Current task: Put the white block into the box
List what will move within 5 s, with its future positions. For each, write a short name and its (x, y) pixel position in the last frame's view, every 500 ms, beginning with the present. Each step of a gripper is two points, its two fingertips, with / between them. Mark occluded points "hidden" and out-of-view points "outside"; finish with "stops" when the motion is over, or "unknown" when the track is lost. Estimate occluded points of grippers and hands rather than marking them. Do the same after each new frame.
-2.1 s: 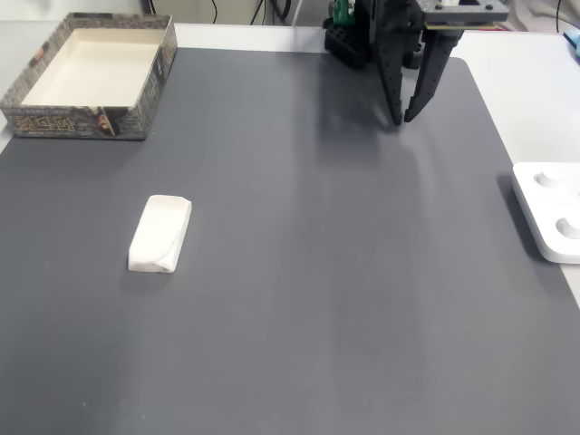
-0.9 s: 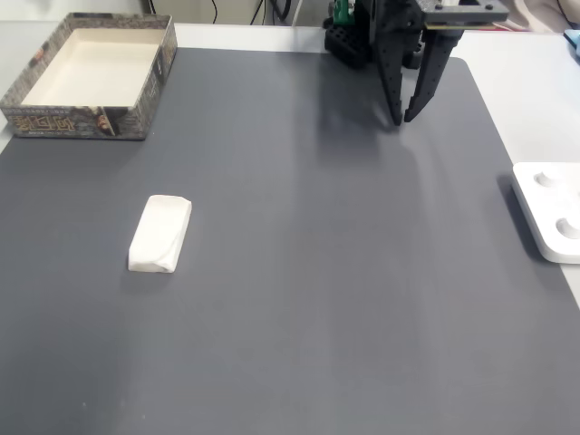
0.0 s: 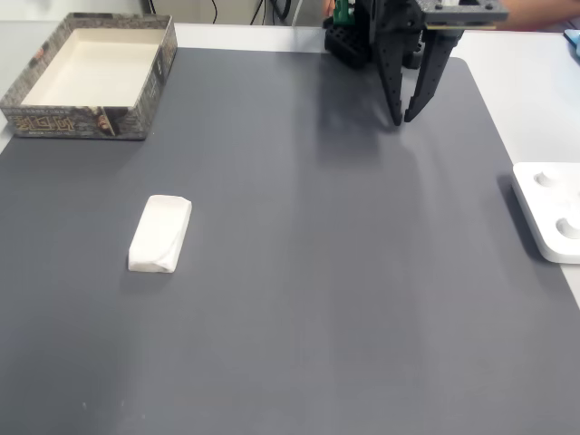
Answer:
black gripper: (398, 125)/(407, 121) (386, 111)/(396, 109) (324, 81)/(336, 79) (265, 113)/(280, 113) (207, 168)/(231, 171) (175, 182)/(205, 186) (150, 187)/(184, 191) (136, 194)/(180, 199) (129, 198)/(189, 205) (125, 210)/(195, 217) (125, 220)/(193, 227)

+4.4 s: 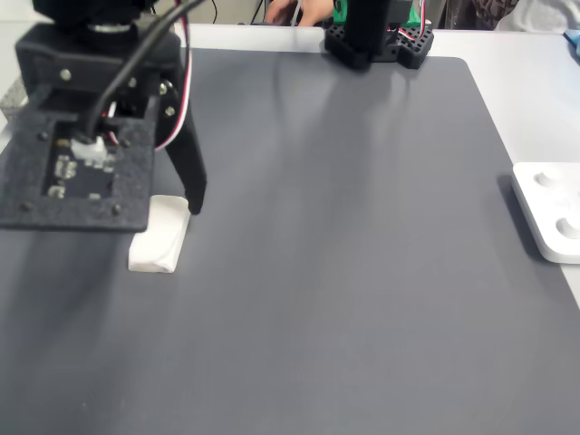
white block: (160, 234) (160, 234) (160, 234) (160, 234) (160, 234) (160, 234) (154, 221) (147, 156) (139, 90) (129, 38) (105, 38)
black gripper: (125, 208)/(195, 215) (125, 218)/(194, 225) (126, 228)/(192, 235) (125, 237)/(189, 244) (127, 236)/(185, 249) (130, 236)/(183, 248) (131, 223)/(177, 235) (124, 157)/(170, 168) (118, 91)/(163, 101) (108, 38)/(152, 48) (87, 35)/(128, 50)

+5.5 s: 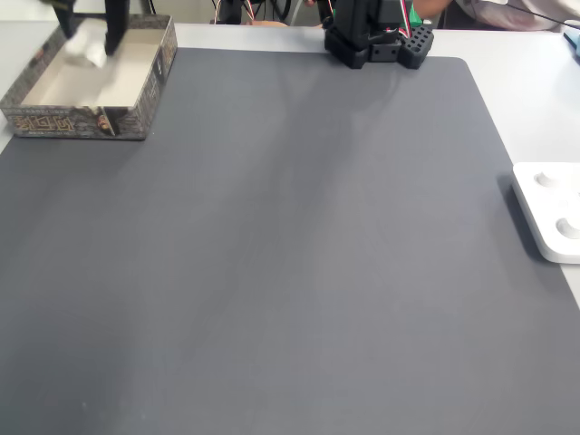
white block: (88, 43) (94, 76) (98, 80) stops
black gripper: (71, 39)/(110, 55) (76, 73)/(113, 87) (82, 77)/(118, 90) (74, 73)/(134, 88) (62, 60)/(130, 78) outside outside (407, 112)/(422, 109) (416, 111)/(429, 107) (424, 109)/(437, 105) (431, 110)/(441, 106)

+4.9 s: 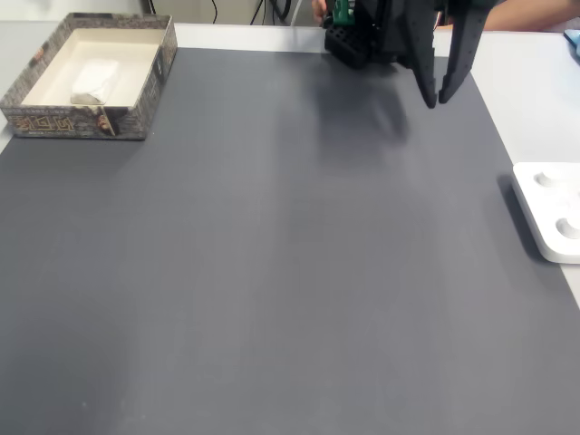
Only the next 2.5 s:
black gripper: (431, 108)/(442, 103) (428, 121)/(438, 116) (421, 127)/(431, 122) (419, 127)/(429, 122) (416, 126)/(426, 122) (413, 126)/(423, 121)

